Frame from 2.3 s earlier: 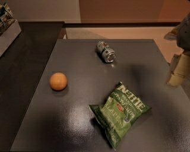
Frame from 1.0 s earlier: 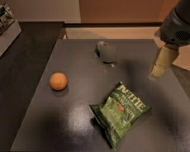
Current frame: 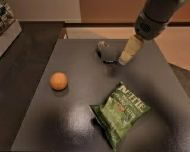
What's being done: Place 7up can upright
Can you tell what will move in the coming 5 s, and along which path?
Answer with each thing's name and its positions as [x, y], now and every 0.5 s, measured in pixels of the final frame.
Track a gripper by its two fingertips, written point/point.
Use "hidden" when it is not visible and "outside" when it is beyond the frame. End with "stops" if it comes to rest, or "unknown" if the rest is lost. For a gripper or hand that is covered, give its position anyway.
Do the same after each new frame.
silver 7up can: [106, 52] [106, 52] [106, 52] [106, 52] [106, 52] [106, 52] [106, 52] [106, 52] [106, 52] [106, 51] [105, 48]
robot gripper: [122, 63]/[147, 39] [111, 55]/[145, 36] [98, 47]/[134, 34] [96, 47]/[131, 35] [92, 47]/[128, 36] [89, 49]/[124, 39] [87, 52]/[121, 42] [87, 55]/[119, 45] [90, 58]/[118, 49] [96, 56]/[115, 50] [97, 52]/[113, 46]

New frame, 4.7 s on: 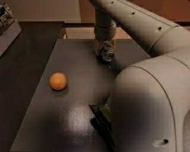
silver 7up can: [105, 51] [104, 46] [102, 40] [101, 34] [101, 31] [101, 30] [100, 33] [100, 34] [101, 36] [101, 38] [101, 42]
robot gripper: [98, 56]/[113, 50] [96, 50]/[112, 44] [94, 42]/[106, 37] [93, 38]/[103, 31] [93, 35]/[102, 28] [93, 35]/[102, 27] [93, 37]/[101, 29] [93, 39]/[101, 30] [94, 40]/[101, 31] [94, 42]/[102, 34] [95, 45]/[102, 37]

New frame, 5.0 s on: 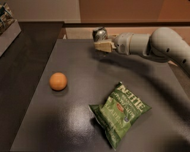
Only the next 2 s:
silver 7up can: [101, 42] [101, 43] [101, 45] [103, 47] [106, 50]
robot gripper: [95, 45]/[102, 37] [95, 47]/[102, 39] [95, 48]/[102, 40] [94, 51]/[104, 40] [92, 58]/[110, 39]

